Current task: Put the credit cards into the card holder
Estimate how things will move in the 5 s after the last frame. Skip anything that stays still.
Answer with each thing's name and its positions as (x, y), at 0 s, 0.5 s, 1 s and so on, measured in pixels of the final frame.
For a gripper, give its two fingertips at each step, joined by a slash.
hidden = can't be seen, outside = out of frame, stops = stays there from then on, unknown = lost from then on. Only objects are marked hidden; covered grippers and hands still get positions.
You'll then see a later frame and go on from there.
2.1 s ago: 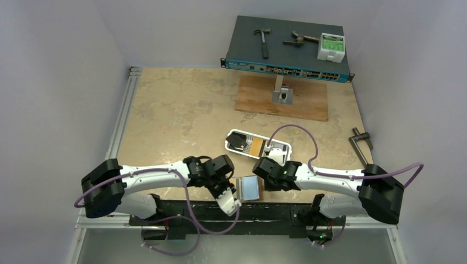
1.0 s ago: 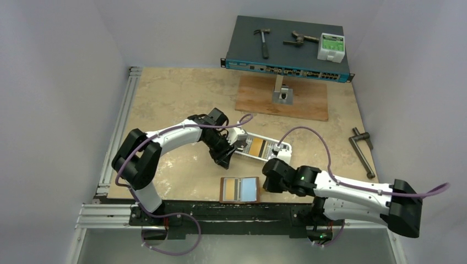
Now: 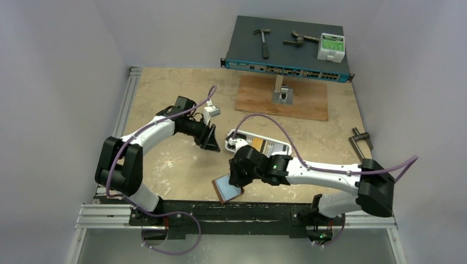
brown leather card holder: (228, 188) (232, 185) (231, 183) (231, 181) (232, 178) (233, 178) (239, 177) (239, 176) (239, 175) (244, 158) (230, 178)
robot's left gripper: (217, 145)/(220, 150) (210, 140)/(213, 145) (208, 139)/(211, 145) (219, 153)/(221, 161) (224, 157)/(225, 167) (230, 170)/(228, 177) (236, 177)/(233, 182) (236, 180)/(233, 183) (236, 179)/(233, 182) (222, 137)/(223, 147) (185, 137)/(190, 144)
robot's right gripper: (230, 181)/(232, 181) (217, 198)/(219, 197) (212, 199)/(228, 187) (237, 182)/(254, 178) (236, 185)/(252, 182) (246, 183)/(260, 183) (241, 171)/(257, 175) (239, 169)/(250, 171) (243, 177)/(244, 177) (241, 153)/(243, 152) (227, 178)/(229, 176)

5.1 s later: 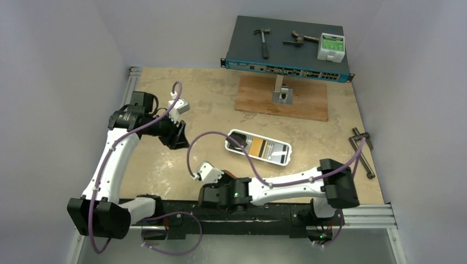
brown leather card holder: (228, 181) (236, 184) (234, 186) (232, 185) (228, 181) (224, 178) (221, 174) stops
robot's left gripper: (184, 139)/(190, 145) (182, 144)/(189, 151) (177, 146)/(185, 154) (172, 154)/(180, 164) (172, 154)/(180, 165) (174, 155)/(182, 166) (174, 153)/(181, 167) (178, 155)/(184, 169) (199, 167)/(193, 184) (208, 168)/(200, 180) (210, 154)/(205, 164)
robot's right gripper: (230, 179)/(231, 177) (232, 192)/(235, 186) (224, 202)/(242, 186) (236, 196)/(252, 193) (238, 186)/(248, 185) (220, 170)/(233, 165) (231, 170)/(238, 168) (236, 168)/(237, 168) (236, 168)/(237, 168) (233, 169)/(234, 169) (241, 167)/(242, 167)

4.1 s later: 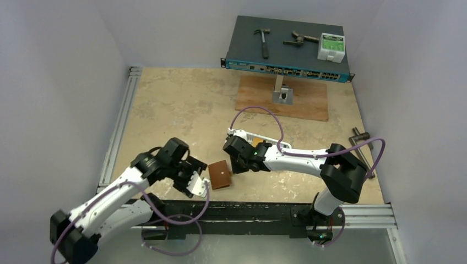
robot's left gripper: (202, 169)/(195, 185) (209, 168)/(201, 178) (206, 162)/(202, 171) (216, 172)/(211, 183) (220, 175)/(217, 180) (220, 177)/(218, 180) (219, 178)/(218, 180) stops
robot's right gripper: (234, 168)/(235, 168) (236, 169)/(236, 169) (241, 168)/(242, 167) (239, 169)/(240, 169) (232, 169)/(233, 169) (231, 174)/(231, 173) (231, 171)/(232, 171) (237, 166)/(244, 164) (233, 169)/(243, 166) (228, 170)/(239, 166) (234, 171)/(238, 170)

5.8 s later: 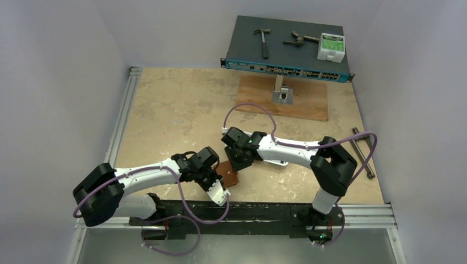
brown leather card holder: (227, 174) (227, 174) (227, 174) (228, 174) (228, 173) (228, 173) (228, 173) (227, 172) (220, 169) (212, 169) (206, 195)
robot's left gripper: (216, 180)/(215, 181) (216, 180)/(215, 181) (220, 175)/(217, 178) (220, 176)/(219, 177) (220, 176)/(218, 177) (220, 176)/(219, 177) (220, 176)/(219, 177) (219, 176)/(219, 177) (217, 178)/(217, 178) (213, 180)/(213, 181) (204, 183)/(203, 185)
robot's right gripper: (234, 170)/(239, 168) (237, 168)/(237, 168) (233, 168)/(234, 168) (230, 171)/(231, 171) (230, 170)/(231, 170) (228, 167)/(229, 167) (229, 166)/(230, 166) (228, 169)/(229, 169) (221, 168)/(222, 168) (208, 168)/(208, 168) (212, 193)/(213, 192)

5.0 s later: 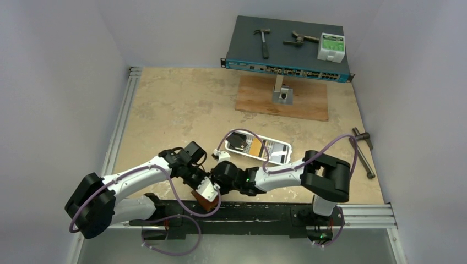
brown leather card holder: (206, 198) (220, 205) (256, 203) (257, 201) (251, 199) (239, 184) (235, 175) stops
robot's left gripper: (204, 182)/(203, 184) (207, 170)/(206, 171) (205, 158)/(205, 159) (204, 161)/(204, 163) (204, 161)/(204, 163) (205, 161)/(204, 163) (210, 161)/(209, 164) (219, 174)/(218, 177) (225, 178)/(224, 180) (229, 181)/(227, 183) (228, 181)/(227, 183)
robot's right gripper: (212, 194)/(213, 194) (215, 202)/(226, 200) (245, 198)/(260, 194) (246, 190)/(269, 185) (247, 206)/(266, 200) (237, 186)/(250, 185) (237, 177)/(254, 172) (236, 171)/(248, 168) stops

